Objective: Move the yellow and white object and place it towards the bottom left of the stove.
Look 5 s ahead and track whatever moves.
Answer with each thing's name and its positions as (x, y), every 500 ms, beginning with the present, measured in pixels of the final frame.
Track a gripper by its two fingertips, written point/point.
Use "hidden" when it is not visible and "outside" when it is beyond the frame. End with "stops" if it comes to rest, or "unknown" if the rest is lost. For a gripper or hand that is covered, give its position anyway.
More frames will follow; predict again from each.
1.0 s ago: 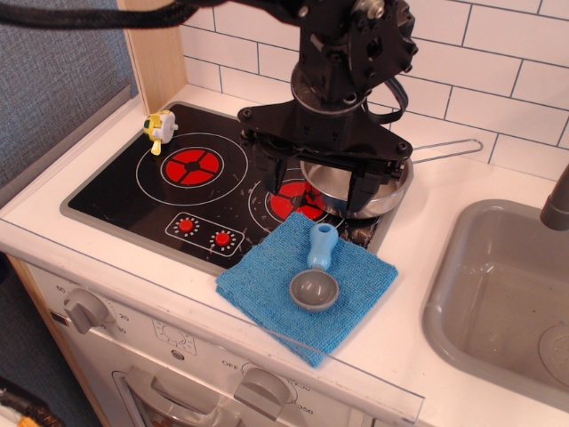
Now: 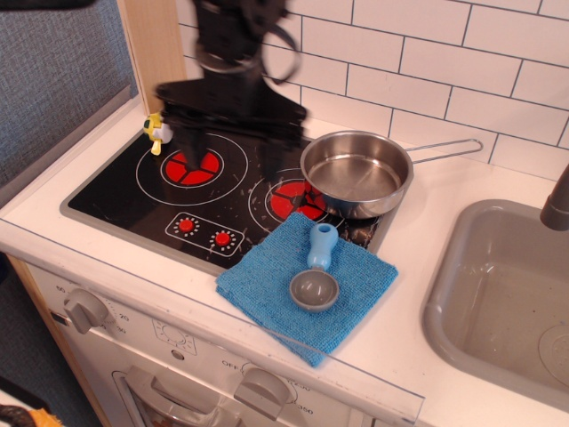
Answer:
yellow and white toy: (160, 130) (160, 130) (160, 130) (160, 130) (160, 130) (159, 130) (162, 131) (171, 107) (150, 144) (114, 177) (100, 203)
black robot gripper: (193, 166)/(269, 181) (148, 144)/(212, 154) (140, 116)/(196, 125) (128, 122)/(180, 131) (136, 145)/(175, 150) (141, 147)/(172, 151) (146, 149)/(178, 151) (152, 126)/(187, 130) (127, 164)/(168, 167) (92, 199)/(132, 200) (80, 224)/(119, 225)

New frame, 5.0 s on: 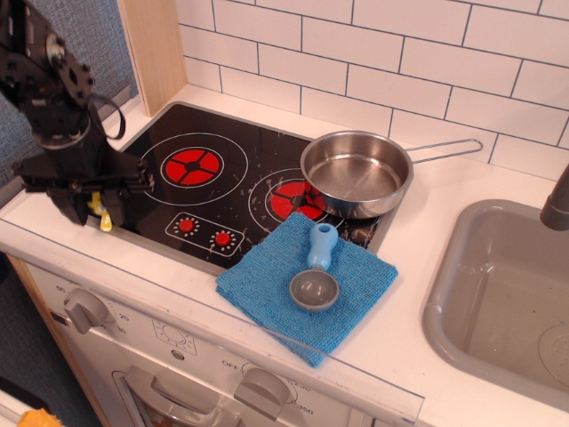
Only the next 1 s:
black robot gripper: (80, 224)/(119, 225) (76, 223)/(124, 223) (64, 215)/(130, 216)

